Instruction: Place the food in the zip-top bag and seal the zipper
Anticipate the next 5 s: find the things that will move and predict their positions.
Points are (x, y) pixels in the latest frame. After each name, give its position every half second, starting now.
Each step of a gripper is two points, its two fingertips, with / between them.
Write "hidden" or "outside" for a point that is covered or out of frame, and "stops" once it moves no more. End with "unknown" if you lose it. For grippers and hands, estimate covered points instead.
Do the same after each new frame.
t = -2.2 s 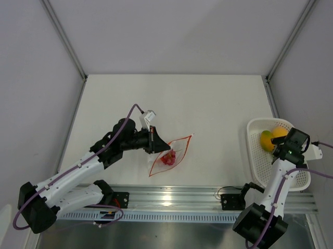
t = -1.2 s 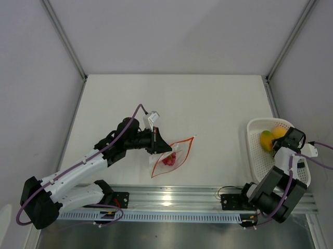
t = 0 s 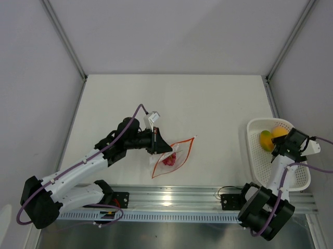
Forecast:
green apple: hidden (241, 121) (195, 142) (172, 161) (171, 161) (169, 160) (169, 160) (169, 160) (170, 162) stops
red grapes: (169, 159) (169, 158) (169, 158) hidden (166, 156) (166, 156) (166, 156) (166, 156) (165, 156) (163, 156) (161, 157)
robot's right gripper: (278, 142)/(283, 156) (235, 124)/(248, 130) (188, 155)/(198, 148) (172, 168)/(183, 159) (172, 165)/(188, 154) (182, 151)/(199, 144) (234, 120)/(250, 132) (262, 131)/(273, 147) (265, 138)/(276, 152) (261, 136)/(273, 149) (259, 136)/(271, 149)

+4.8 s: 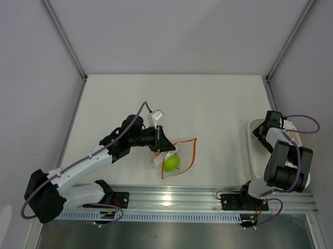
green-orange mango: hidden (264, 137) (260, 132) (258, 132) (258, 130) (250, 116) (206, 134) (179, 153) (177, 161) (175, 167) (175, 168)
robot's right gripper: (259, 137)/(271, 150) (258, 134)/(271, 147) (252, 129)/(266, 139) (250, 129)/(264, 139) (250, 131)/(261, 139) (246, 117)/(258, 124) (192, 139)/(201, 134) (177, 166)/(184, 156) (177, 170)/(186, 160) (169, 165)/(182, 153) (180, 149)/(197, 140)

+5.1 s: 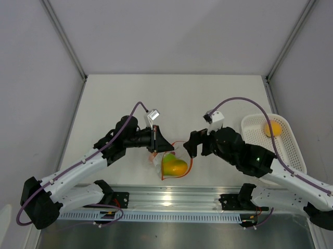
white perforated basket: (273, 149) (273, 149) (273, 149) (273, 149) (273, 149) (272, 146) (271, 144) (271, 142) stops
robot's right gripper: (185, 144)/(202, 136) (239, 116)/(257, 126) (260, 127)/(274, 141) (260, 133)/(275, 143) (259, 126)/(275, 131) (264, 128)/(279, 133) (265, 126)/(280, 131) (261, 128)/(276, 135) (264, 121)/(275, 134) (270, 121)/(277, 136) (269, 118)/(277, 133)

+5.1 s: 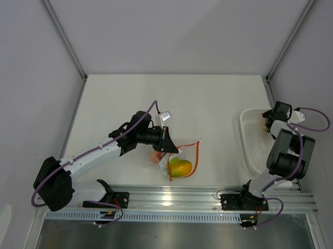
clear zip-top bag with orange zipper: (175, 159) (175, 158) (175, 158) (174, 157) (173, 158) (174, 159) (174, 160) (174, 160) (174, 160) (174, 163) (175, 167)
green apple: (175, 164) (175, 164) (175, 164) (174, 162) (173, 161) (172, 162) (172, 162) (172, 162) (172, 162) (171, 170) (169, 178)
green-orange mango: (180, 168) (180, 168) (181, 168) (179, 167) (179, 168) (180, 171) (180, 170) (181, 171) (180, 171) (176, 171) (173, 172)
orange fruit with leaf: (271, 124) (270, 124) (268, 123) (230, 123) (199, 145) (180, 164) (177, 157) (177, 155) (180, 150) (183, 154) (186, 159)
red grapes: (157, 156) (157, 156) (157, 156) (156, 155) (158, 157) (159, 159) (159, 160) (159, 162) (159, 162) (166, 167) (174, 173)
robot's right gripper: (269, 118)/(277, 133) (268, 119)/(275, 130) (266, 118)/(273, 130) (232, 115)/(243, 122) (196, 150)/(204, 144) (178, 172)/(187, 164) (175, 161)/(186, 155) (177, 158)/(192, 151) (186, 163)/(200, 157) (193, 170)/(196, 169) (188, 158)/(188, 158)

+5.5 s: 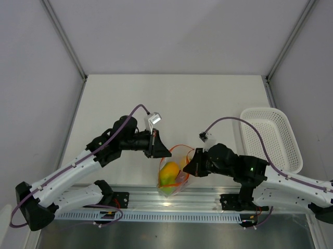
clear zip-top bag with orange zipper: (175, 170) (174, 170) (172, 171) (171, 171) (170, 173) (167, 171) (166, 174) (163, 175) stops
green apple: (167, 186) (164, 184) (164, 183) (163, 182) (162, 181) (156, 181) (154, 186) (149, 187) (155, 185) (156, 182) (157, 182)
green-orange mango: (169, 173) (171, 170) (170, 169) (170, 167) (170, 166) (168, 170) (168, 174) (164, 177) (167, 175) stops
orange fruit with leaf: (188, 163) (187, 165) (185, 164) (185, 163) (186, 164) (183, 166) (186, 172) (182, 175) (188, 174) stops
red grapes: (181, 178) (180, 180) (179, 181) (178, 180) (177, 180) (172, 181) (171, 187) (167, 188) (173, 186) stops
robot's left gripper: (171, 154)/(171, 154) (171, 154)/(175, 158) (172, 156)/(179, 168) (171, 159)/(179, 169) (172, 160)/(172, 160) (169, 161)/(169, 161) (165, 166)/(165, 166) (163, 169)/(163, 169) (161, 164)/(162, 168) (170, 151)/(174, 161) (175, 153)/(177, 159)
robot's right gripper: (183, 169)/(183, 169) (179, 163)/(179, 163) (178, 157)/(178, 157) (175, 155)/(176, 156) (176, 150)/(188, 155) (197, 144)/(209, 139) (192, 158)/(196, 150) (188, 159)/(188, 156) (186, 159)/(186, 159) (173, 169)/(173, 169) (174, 162)/(174, 162)

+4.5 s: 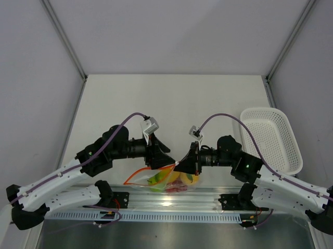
robot's left gripper: (170, 151)/(175, 160) (175, 153)/(177, 159) (177, 155)/(178, 156) (177, 154)/(178, 155) (177, 153)/(178, 156) (177, 154)/(178, 156) (177, 156)/(177, 156) (177, 156)/(177, 157) (177, 157)/(177, 158) (176, 156)/(176, 156) (175, 154)/(175, 154)
robot's right gripper: (173, 168)/(173, 168) (174, 163)/(174, 163) (174, 163)/(174, 163) (173, 164)/(173, 164) (173, 163)/(173, 163) (173, 163)/(173, 163) (173, 163)/(173, 163) (175, 162)/(176, 161) (174, 164)/(175, 162) (172, 162)/(172, 162) (179, 154)/(179, 154)

